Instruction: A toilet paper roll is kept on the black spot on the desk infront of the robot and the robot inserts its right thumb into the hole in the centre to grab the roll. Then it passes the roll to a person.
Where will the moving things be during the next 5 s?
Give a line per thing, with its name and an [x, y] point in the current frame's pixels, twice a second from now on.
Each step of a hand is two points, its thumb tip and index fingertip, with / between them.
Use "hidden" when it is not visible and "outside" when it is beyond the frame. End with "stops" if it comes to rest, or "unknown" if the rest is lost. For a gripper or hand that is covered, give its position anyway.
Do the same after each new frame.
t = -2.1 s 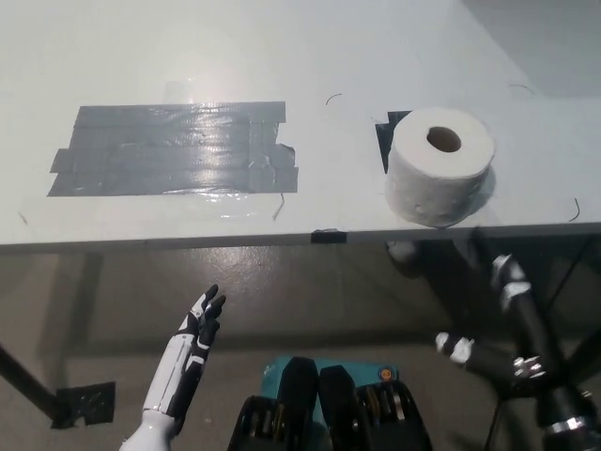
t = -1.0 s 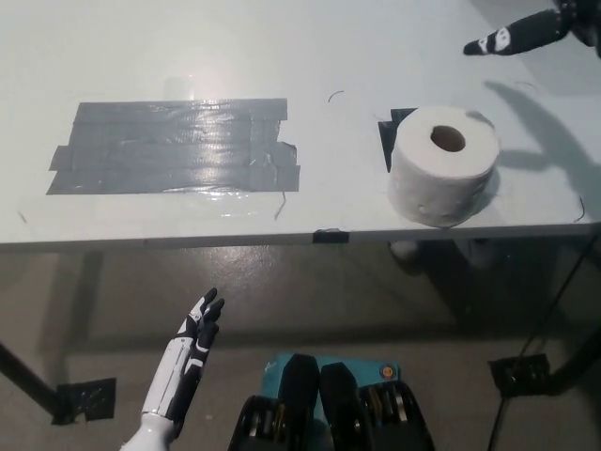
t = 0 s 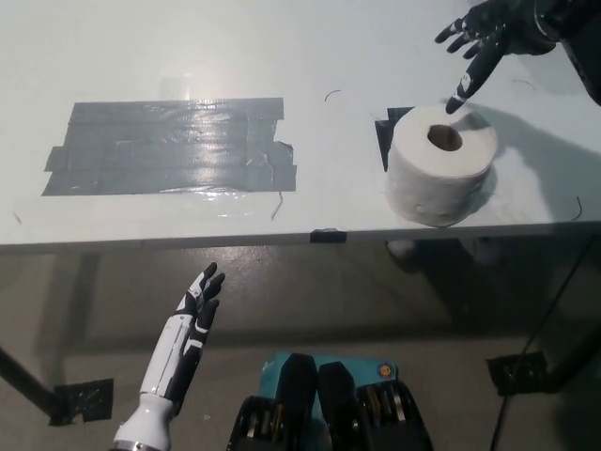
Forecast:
white toilet paper roll: [441, 166] [441, 166] [441, 166] [441, 166] [441, 166] [441, 166] [434, 166] [431, 163] [442, 149] [451, 131] [442, 121]
left robot hand: [215, 301]/[224, 274] [215, 299]/[224, 272] [217, 290]/[225, 263] [218, 286]/[225, 260] [218, 285]/[225, 258] [218, 282]/[225, 256] [218, 278]/[226, 251] [219, 272]/[227, 245] [218, 273]/[226, 247] [218, 279]/[226, 253] [218, 280]/[227, 255]
right robot hand: [448, 112]/[436, 40] [456, 130]/[437, 62] [454, 145]/[431, 81] [442, 141]/[423, 73] [443, 140]/[427, 67] [442, 147]/[426, 80] [435, 151]/[413, 99] [433, 146]/[419, 106] [448, 142]/[445, 112] [465, 140]/[468, 120] [450, 138]/[462, 116]

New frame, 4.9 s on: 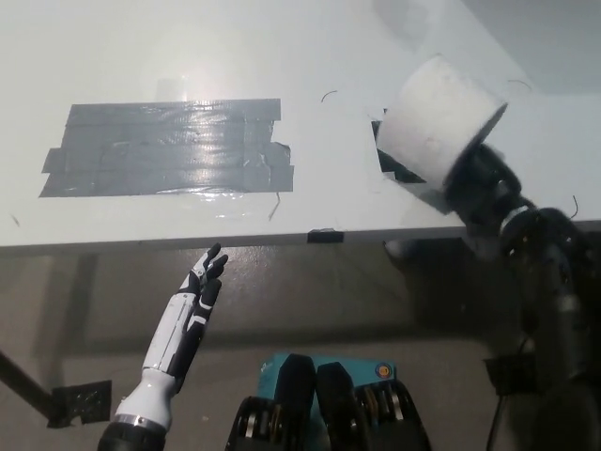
white toilet paper roll: [440, 123] [449, 112] [476, 50] [442, 5] [397, 29] [365, 38] [351, 65] [348, 79] hidden hidden hidden
left robot hand: [218, 281]/[226, 256] [219, 276]/[227, 252] [222, 255]/[231, 230] [224, 239]/[234, 212] [224, 239]/[234, 213] [226, 239]/[235, 214] [227, 241]/[237, 215] [229, 244]/[239, 218] [232, 248]/[242, 222] [233, 239]/[242, 215] [222, 189]/[231, 161]
right robot hand: [451, 139]/[462, 117] [449, 132]/[464, 108] [465, 69]/[483, 53] [438, 6]/[459, 2] [406, 33]/[441, 11] [376, 41]/[411, 7] [363, 70]/[393, 30] [363, 93]/[387, 39] outside [441, 98]/[498, 0] [404, 231]/[450, 96]
human hand: outside [286, 73]/[317, 139] [295, 117]/[334, 185] [295, 113]/[336, 179] [298, 91]/[343, 158] [284, 64]/[333, 131] [284, 31]/[307, 123] [295, 35]/[305, 121] outside outside outside

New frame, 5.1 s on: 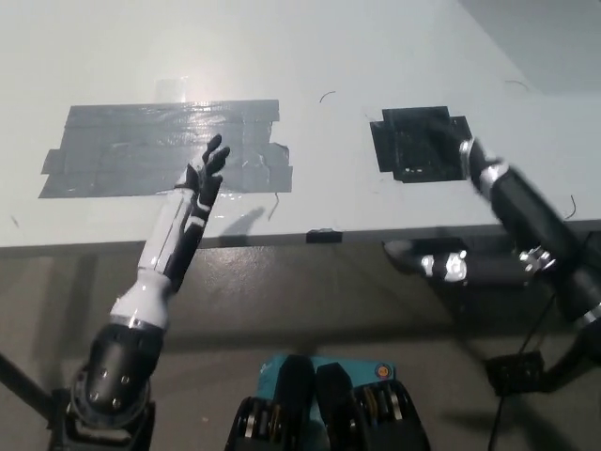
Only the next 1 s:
left robot hand: [219, 177]/[228, 148] [203, 266]/[210, 240] [198, 272]/[205, 246]
right robot hand: [394, 264]/[439, 120] [396, 351]/[422, 249] [397, 335]/[421, 246]

